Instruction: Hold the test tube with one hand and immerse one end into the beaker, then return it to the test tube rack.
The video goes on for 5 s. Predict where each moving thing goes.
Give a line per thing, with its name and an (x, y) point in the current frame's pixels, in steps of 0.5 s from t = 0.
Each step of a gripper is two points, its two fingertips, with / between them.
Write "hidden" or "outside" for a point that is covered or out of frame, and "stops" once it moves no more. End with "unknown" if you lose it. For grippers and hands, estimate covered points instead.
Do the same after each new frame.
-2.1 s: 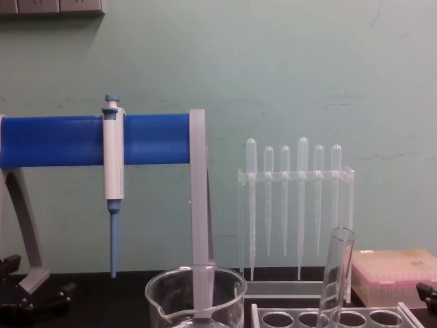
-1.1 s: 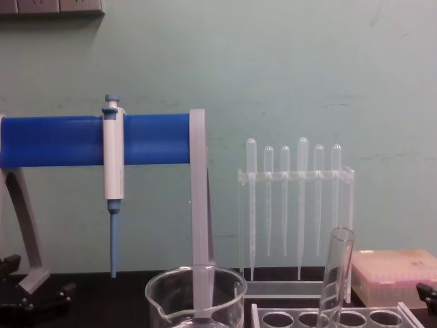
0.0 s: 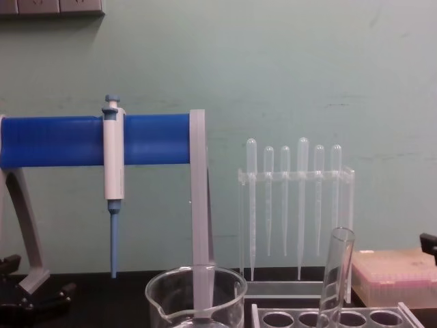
glass test tube: (329, 317) (329, 317) (329, 317) (329, 317) (329, 317) (329, 317) (329, 317) (329, 318) (329, 318) (329, 298) (331, 253)
right gripper: (423, 241)/(436, 215) (418, 268)/(435, 233) (404, 287)/(420, 245) (378, 297)/(389, 247) (351, 305)/(361, 251) (327, 306)/(341, 254) (318, 299)/(336, 254) (321, 290)/(333, 259) (325, 281)/(333, 264) (326, 259)/(333, 243) (327, 206)/(334, 194)

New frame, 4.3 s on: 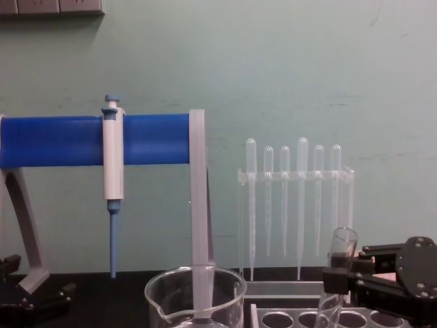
glass test tube: (328, 316) (330, 271) (332, 226) (330, 196) (329, 191) stops
right gripper: (326, 280)/(333, 263) (326, 228)/(334, 214) (327, 175)/(334, 164) (324, 141)/(330, 134) (321, 136)/(329, 129) stops

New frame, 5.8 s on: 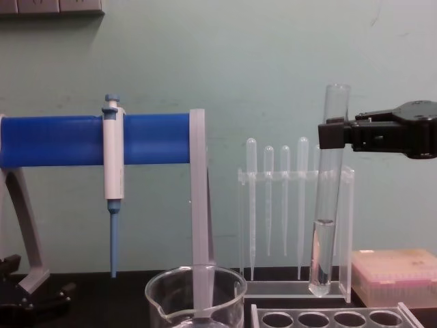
glass test tube: (328, 191) (328, 191) (328, 191) (328, 191) (328, 191) (328, 191) (328, 191) (328, 191) (311, 179) (285, 161) (238, 161)
right gripper: (321, 136)/(328, 128) (321, 136)/(328, 128) (321, 136)/(328, 128) (321, 136)/(328, 128) (321, 136)/(328, 128) (321, 136)/(328, 128) (321, 136)/(328, 128) (321, 136)/(328, 128) (304, 124)/(311, 116) (278, 105)/(286, 99) (230, 104)/(239, 98)

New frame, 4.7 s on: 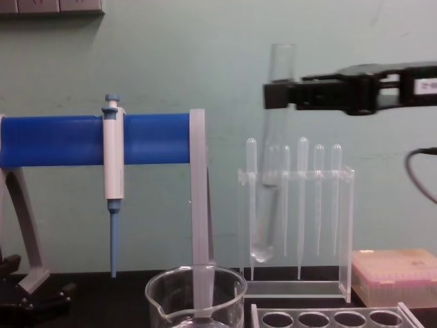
glass test tube: (272, 153) (218, 185) (200, 239) (205, 274) (209, 293) (209, 300) stops
right gripper: (266, 96)/(274, 90) (208, 129)/(217, 121) (187, 189)/(197, 179) (191, 228)/(202, 216) (195, 248)/(206, 235) (194, 255)/(206, 242) stops

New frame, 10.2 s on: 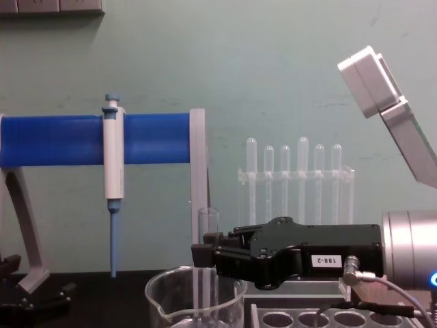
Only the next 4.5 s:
glass test tube: (208, 299) (208, 297) (208, 271) (223, 212) (266, 210) (309, 209) (333, 226) (330, 249) (329, 268) (329, 284)
right gripper: (194, 256)/(206, 243) (194, 252)/(205, 239) (196, 223)/(207, 212) (216, 158)/(226, 150) (260, 157)/(269, 148) (303, 156)/(311, 146) (327, 175)/(334, 165) (323, 201)/(330, 190) (321, 224)/(328, 211) (320, 242)/(327, 229)

